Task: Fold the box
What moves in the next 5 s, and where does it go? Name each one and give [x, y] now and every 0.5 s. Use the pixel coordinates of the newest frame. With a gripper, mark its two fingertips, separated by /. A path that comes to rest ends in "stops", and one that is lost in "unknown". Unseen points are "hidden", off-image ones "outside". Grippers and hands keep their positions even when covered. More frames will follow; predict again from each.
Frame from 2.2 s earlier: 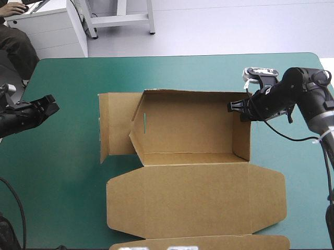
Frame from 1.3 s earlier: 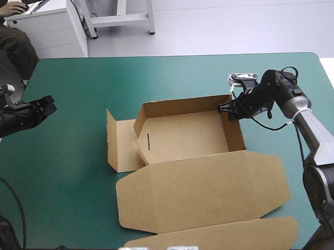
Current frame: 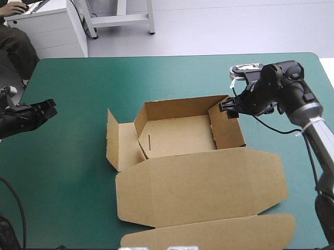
brown cardboard box: [196, 176] [196, 176] [196, 176] [197, 176] [198, 160] [191, 149] [179, 145] [194, 142] [204, 139] [205, 138] [202, 138]
left gripper: [54, 102]/[56, 111] [54, 102]/[56, 111] [53, 102]/[56, 111] [53, 102]/[56, 111] [55, 104]/[57, 113] [66, 108]/[67, 112] [93, 108]/[94, 112] [123, 103]/[123, 106] [133, 97]/[133, 100] [140, 96]/[140, 99] [152, 98]/[152, 102]
right gripper: [230, 116]/[244, 112] [224, 124]/[243, 119] [223, 129]/[242, 124] [233, 131]/[239, 129] [245, 116]/[250, 114] [247, 108]/[253, 107] [234, 101]/[240, 100] [239, 93]/[245, 92] [245, 89]/[252, 89] [246, 90]/[253, 89] [243, 92]/[250, 91]

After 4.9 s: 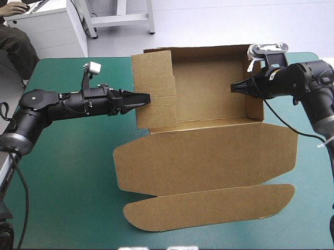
brown cardboard box: [205, 137] [197, 140] [194, 143] [195, 145] [192, 153] [188, 167] [184, 174] stops
left gripper: [150, 96]/[150, 101] [156, 98]/[156, 103] [152, 94]/[151, 101] [145, 95]/[141, 102] [142, 102]/[136, 104] [143, 112]/[137, 113] [145, 119]/[137, 119] [152, 109]/[138, 107] [143, 94]/[123, 93] [108, 113]/[85, 112] [64, 170]/[40, 166]
right gripper: [246, 91]/[252, 90] [237, 94]/[244, 93] [234, 96]/[240, 95] [235, 98]/[242, 97] [235, 105]/[241, 105] [231, 119]/[237, 118] [222, 129]/[233, 127] [213, 112]/[234, 111] [214, 100]/[237, 98] [218, 102]/[239, 101] [214, 117]/[236, 116]

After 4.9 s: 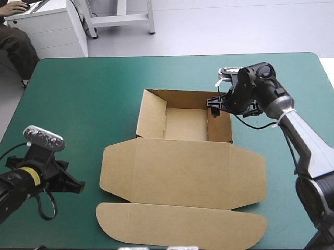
brown cardboard box: [183, 173] [183, 173] [183, 173] [204, 153] [272, 125] [285, 136] [291, 138] stops
left gripper: [67, 165]/[44, 160] [56, 187]/[28, 181] [52, 188]/[21, 183] [52, 190]/[20, 184] [52, 190]/[20, 184] [52, 190]/[20, 184] [51, 189]/[20, 184] [51, 189]/[19, 184] [54, 186]/[22, 182] [58, 186]/[25, 187] [56, 194]/[21, 204]
right gripper: [214, 115]/[237, 114] [212, 124]/[234, 123] [223, 127]/[230, 126] [244, 108]/[250, 108] [327, 86]/[333, 88] [332, 109]/[333, 112] [333, 109]/[333, 115] [333, 94]/[333, 102] [311, 103]/[323, 105] [279, 151]/[310, 148] [279, 182]/[315, 184]

